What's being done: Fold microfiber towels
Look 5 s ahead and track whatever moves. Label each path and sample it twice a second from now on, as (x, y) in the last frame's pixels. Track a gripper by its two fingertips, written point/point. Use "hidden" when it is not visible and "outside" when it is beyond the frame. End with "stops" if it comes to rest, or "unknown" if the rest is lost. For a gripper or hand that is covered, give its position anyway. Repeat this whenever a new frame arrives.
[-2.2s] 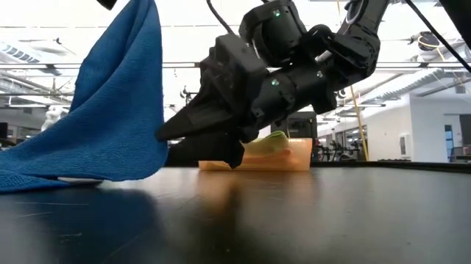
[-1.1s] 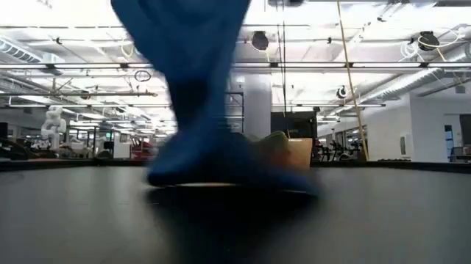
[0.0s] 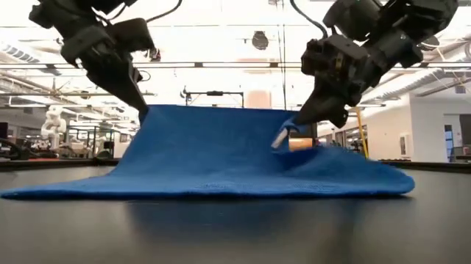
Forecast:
blue microfiber towel: (228, 160) (241, 148) (250, 148) (250, 146) (249, 148) (247, 151) (248, 153) (252, 153) (255, 154) (261, 148) (263, 141)
left gripper: (148, 111)/(144, 117) (153, 109)/(150, 113) (162, 96)/(159, 101) (157, 93)/(154, 98) (139, 107)/(139, 108) (121, 120)/(123, 117) (112, 128)/(116, 123) (117, 127)/(121, 121) (122, 125)/(126, 120) (129, 112)/(134, 107) (143, 94)/(147, 90)
right gripper: (294, 121)/(297, 124) (319, 87)/(324, 91) (332, 99)/(337, 102) (338, 105)/(342, 108) (347, 111)/(348, 110) (357, 116)/(354, 113) (363, 120)/(359, 114) (366, 120)/(362, 115) (369, 120)/(365, 115) (377, 111)/(373, 106) (374, 104)/(369, 99)

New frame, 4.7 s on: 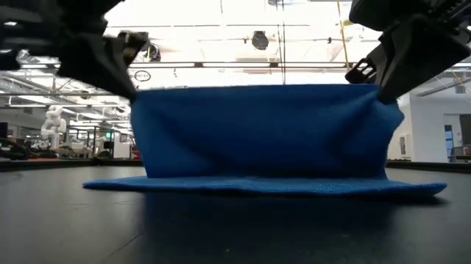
blue microfiber towel: (265, 142) (261, 141) (255, 147) (254, 147) (252, 147) (252, 155) (283, 181) stops
left gripper: (133, 100)/(138, 95) (150, 91)/(154, 87) (164, 95)/(168, 90) (150, 106)/(153, 101) (135, 117)/(139, 112) (107, 127)/(112, 122) (74, 149)/(92, 146) (141, 89)/(157, 88) (196, 55)/(200, 53) (217, 70)/(221, 67) (238, 86)/(241, 82)
right gripper: (383, 103)/(379, 97) (367, 105)/(363, 100) (349, 114)/(344, 109) (353, 109)/(348, 105) (356, 105)/(352, 101) (378, 136)/(372, 131) (430, 128)/(408, 137) (372, 141)/(356, 145) (354, 155)/(350, 151) (357, 161)/(352, 158) (361, 167)/(354, 165)

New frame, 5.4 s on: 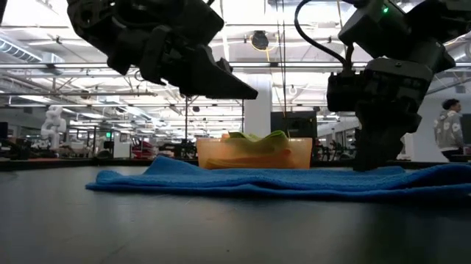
blue microfiber towel: (283, 181) (283, 181) (283, 182) (283, 180) (283, 174) (283, 168) (280, 162) (273, 152) (273, 149) (287, 145) (297, 144)
left gripper: (255, 98)/(258, 93) (255, 97)/(258, 91) (255, 104)/(258, 98) (275, 125)/(280, 120) (294, 126)/(298, 120) (312, 126)/(316, 120) (323, 124)/(327, 118) (312, 106)/(316, 100) (310, 102)/(314, 96) (308, 101)/(312, 96) (301, 106)/(304, 102)
right gripper: (364, 172)/(355, 170) (364, 173)/(357, 171) (387, 172)/(380, 169) (382, 166)/(375, 163) (374, 149)/(361, 144) (365, 131)/(346, 126) (351, 121)/(337, 111) (350, 121)/(352, 133) (354, 135)/(359, 145) (361, 124)/(366, 128) (360, 111)/(364, 114)

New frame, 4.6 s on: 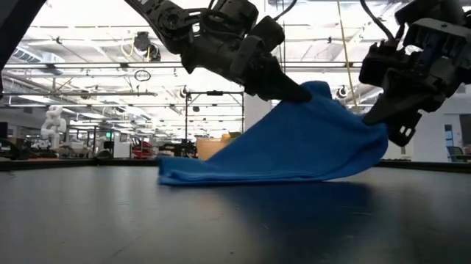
blue microfiber towel: (291, 144) (298, 144) (290, 98) (247, 82) (239, 122) (242, 152) (225, 160) (212, 168) (211, 173) stops
left gripper: (308, 101)/(311, 96) (299, 108)/(302, 103) outside outside (236, 105)/(241, 101) (224, 116)/(228, 111) (202, 134)/(207, 128) (187, 141)/(192, 134) (193, 102)/(199, 97) (195, 126)/(202, 119) (196, 156)/(202, 150)
right gripper: (363, 120)/(367, 124) (359, 109)/(364, 111) outside outside (308, 92)/(313, 95) (301, 101)/(306, 105) (289, 117)/(294, 122) (276, 130)/(282, 133) (261, 133)/(265, 125) (261, 149)/(272, 150) (263, 164)/(277, 172)

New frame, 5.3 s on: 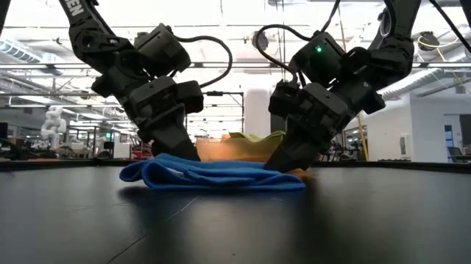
blue microfiber towel: (212, 174) (219, 170) (232, 156) (244, 142) (252, 134) stops
left gripper: (196, 166)/(201, 163) (182, 164)/(187, 161) (203, 151)/(208, 148) (224, 137)/(229, 135) (231, 116)/(236, 114) (216, 82)/(222, 79) (183, 40)/(188, 36) (137, 17)/(141, 13) (123, 46)/(125, 42) (122, 79)/(125, 75) (122, 86)/(124, 81)
right gripper: (263, 169)/(274, 174) (257, 139)/(262, 143) (266, 136)/(271, 139) (276, 133)/(280, 135) (285, 116)/(289, 118) (293, 78)/(297, 82) (317, 44)/(320, 49) (347, 44)/(349, 48) (349, 70)/(351, 74) stops

